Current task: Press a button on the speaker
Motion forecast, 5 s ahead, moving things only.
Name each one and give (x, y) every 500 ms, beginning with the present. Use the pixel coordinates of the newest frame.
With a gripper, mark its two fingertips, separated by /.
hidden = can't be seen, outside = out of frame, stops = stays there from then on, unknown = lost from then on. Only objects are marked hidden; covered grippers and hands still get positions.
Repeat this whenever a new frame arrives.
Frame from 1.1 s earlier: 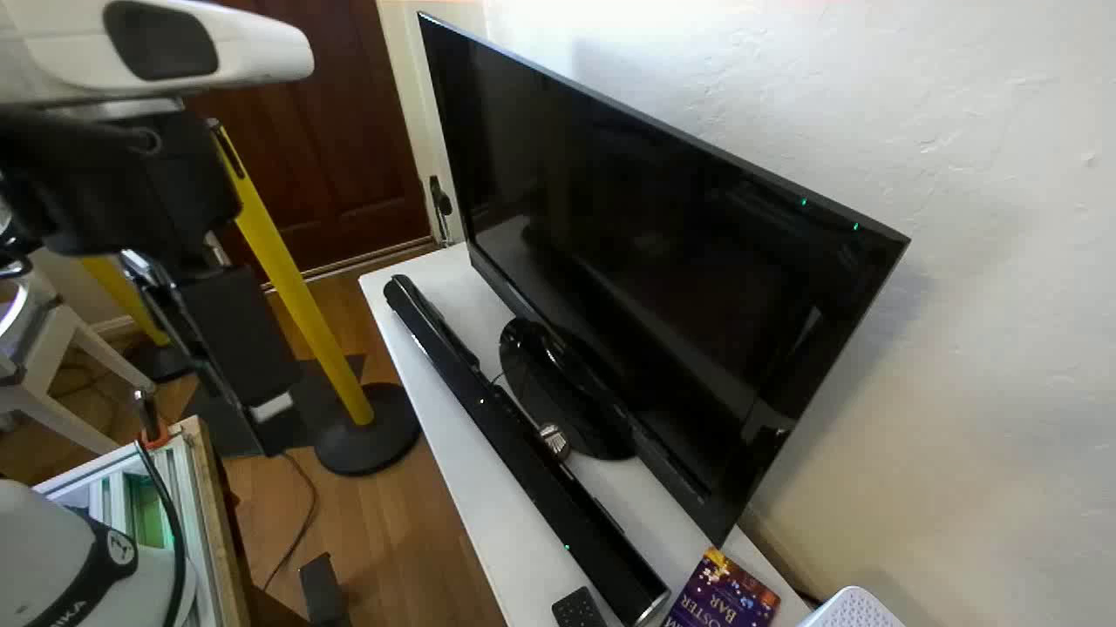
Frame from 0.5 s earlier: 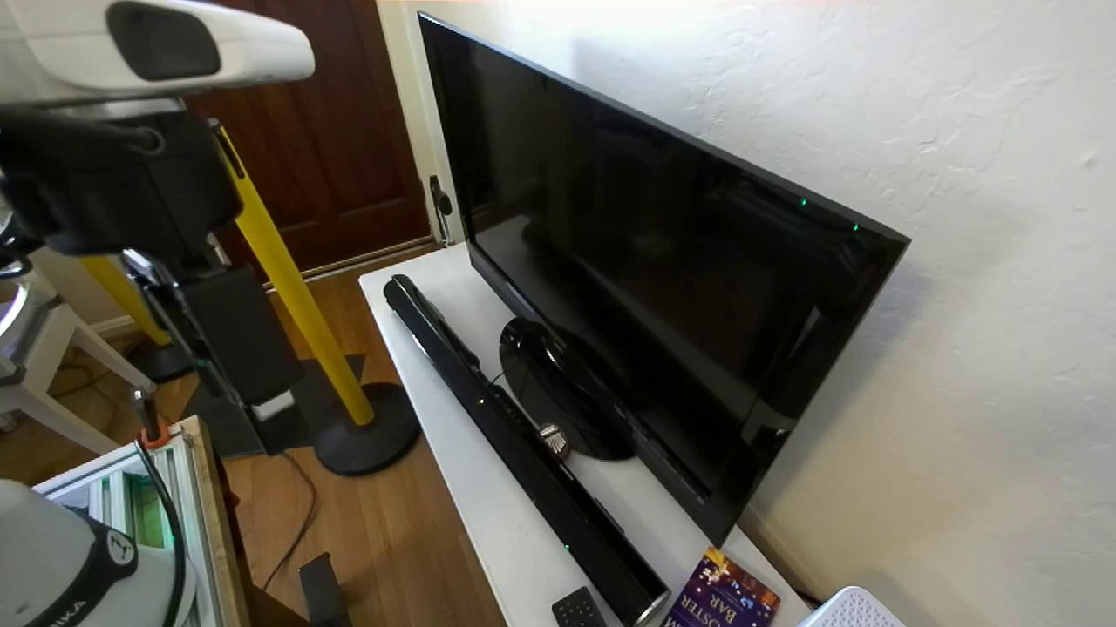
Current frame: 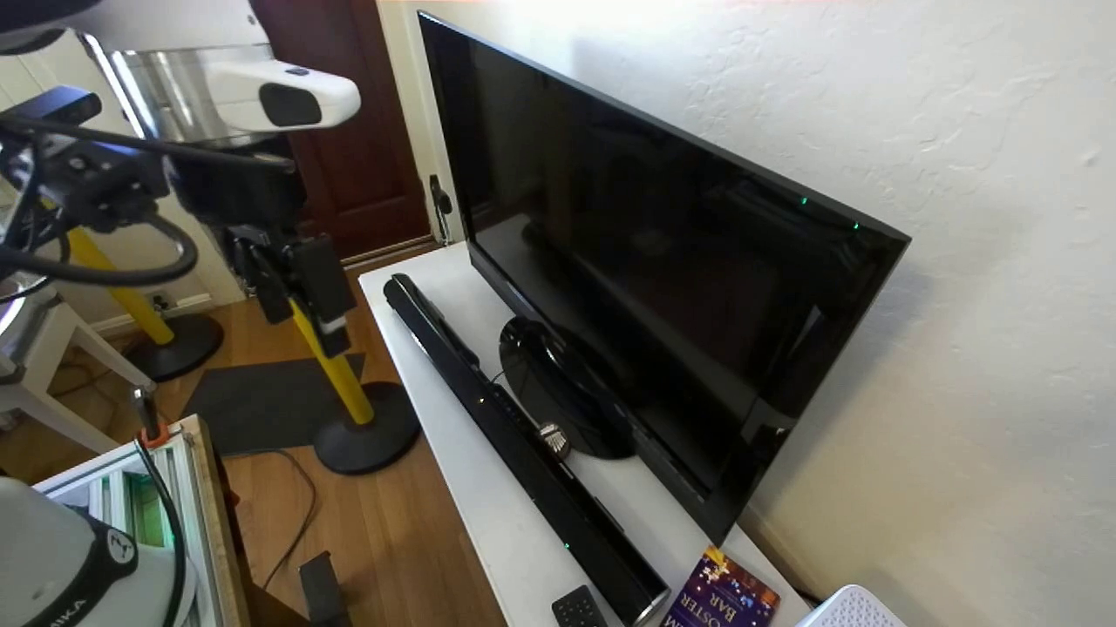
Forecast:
gripper: (337, 352)/(285, 321) (405, 337)/(380, 301) (424, 342)/(399, 305) (429, 334)/(401, 303) (458, 345)/(440, 328) (478, 365)/(477, 363) (481, 367)/(480, 367) (491, 383)/(491, 383) (496, 385)/(496, 384) (498, 389)/(498, 389) (510, 377)/(510, 376)

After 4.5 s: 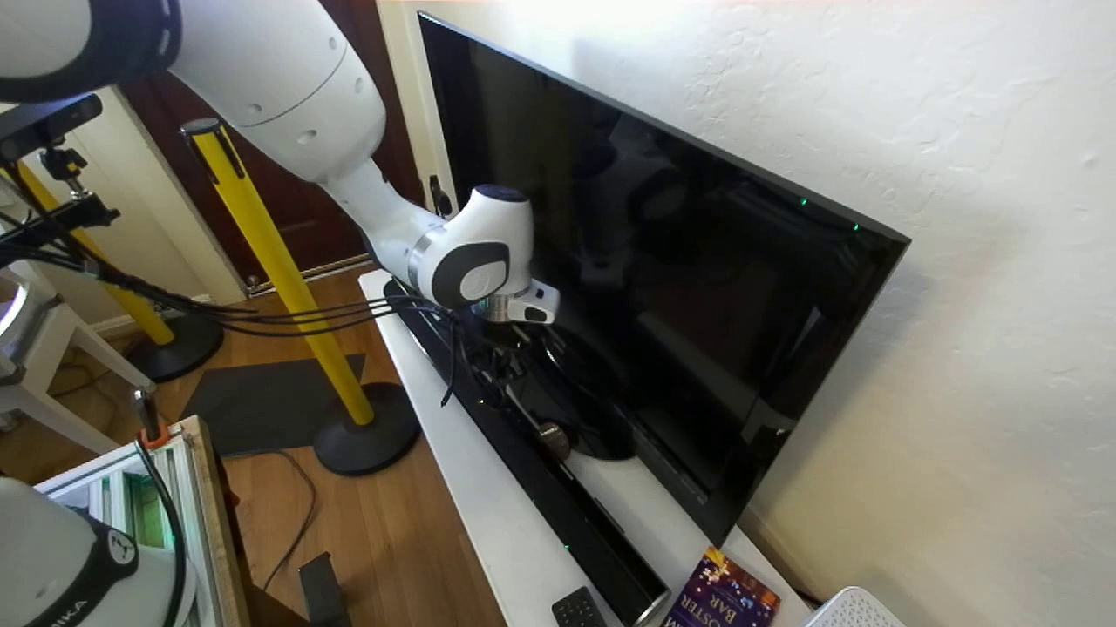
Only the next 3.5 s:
gripper: (498, 389)/(498, 389) (510, 377)/(510, 377) (511, 385)/(511, 385) (508, 391)/(508, 390) (512, 385)/(512, 385) (512, 364)/(510, 362) (513, 366)/(493, 347) (480, 377)/(436, 343)

